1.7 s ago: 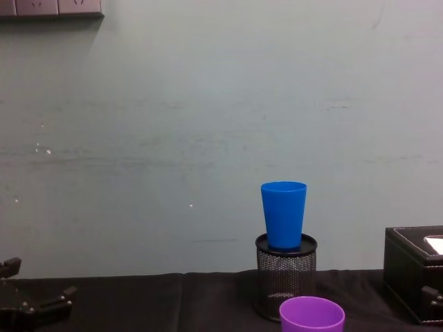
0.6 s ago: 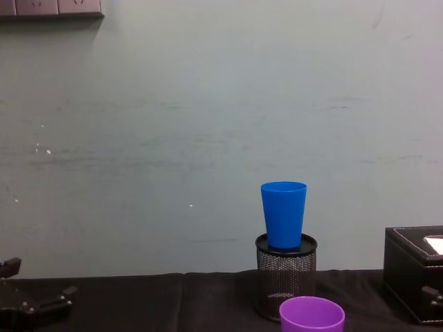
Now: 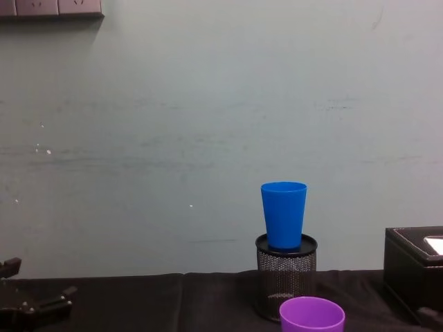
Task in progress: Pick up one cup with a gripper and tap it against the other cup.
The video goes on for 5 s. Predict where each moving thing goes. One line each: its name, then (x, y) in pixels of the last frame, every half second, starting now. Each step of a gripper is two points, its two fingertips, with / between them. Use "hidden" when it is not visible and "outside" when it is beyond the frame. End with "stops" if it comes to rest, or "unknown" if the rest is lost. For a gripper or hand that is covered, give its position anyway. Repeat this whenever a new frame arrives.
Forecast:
purple cup: (311, 329) (311, 329) (311, 329) (313, 320) (314, 306) (323, 261) stops
robot's right gripper: outside/(418, 317) outside/(352, 321) outside/(326, 317) outside/(318, 317) (283, 299)/(321, 283) (290, 246)/(328, 236) stops

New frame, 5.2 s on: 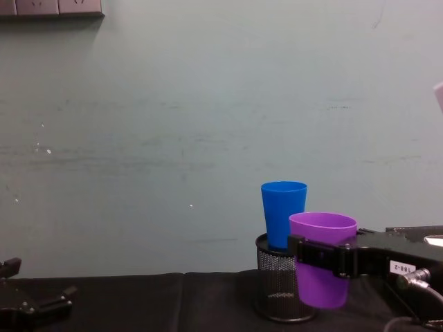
purple cup: (323, 259) (323, 259) (323, 259) (323, 259) (323, 259) (323, 259) (320, 257) (318, 255) (310, 243) (298, 233) (302, 227)
robot's right gripper: (291, 244)/(328, 234) (291, 244)/(328, 234) (291, 244)/(328, 234) (291, 244)/(328, 234) (291, 244)/(328, 234) (291, 244)/(328, 234) (291, 244)/(328, 234) (290, 243)/(327, 235) (283, 227)/(317, 224) (272, 217)/(305, 216) (277, 212)/(310, 211)

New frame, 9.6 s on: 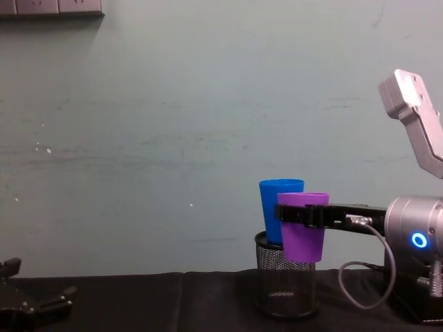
purple cup: (302, 227) (302, 227) (302, 227) (302, 227) (302, 227) (302, 227) (302, 227) (303, 228) (304, 233) (305, 238) (305, 256)
robot's right gripper: (278, 212)/(310, 210) (278, 212)/(310, 210) (278, 212)/(310, 210) (278, 212)/(310, 210) (278, 212)/(310, 210) (278, 212)/(310, 210) (278, 212)/(310, 210) (278, 212)/(310, 210) (278, 212)/(310, 210) (278, 212)/(310, 210) (277, 247)/(312, 241)

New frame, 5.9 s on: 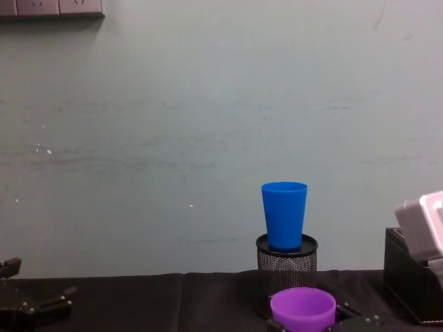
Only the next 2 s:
robot's right gripper: (271, 327)/(313, 307) (282, 271)/(337, 253) (365, 242)/(423, 233) (363, 253)/(420, 243) (364, 252)/(421, 243)

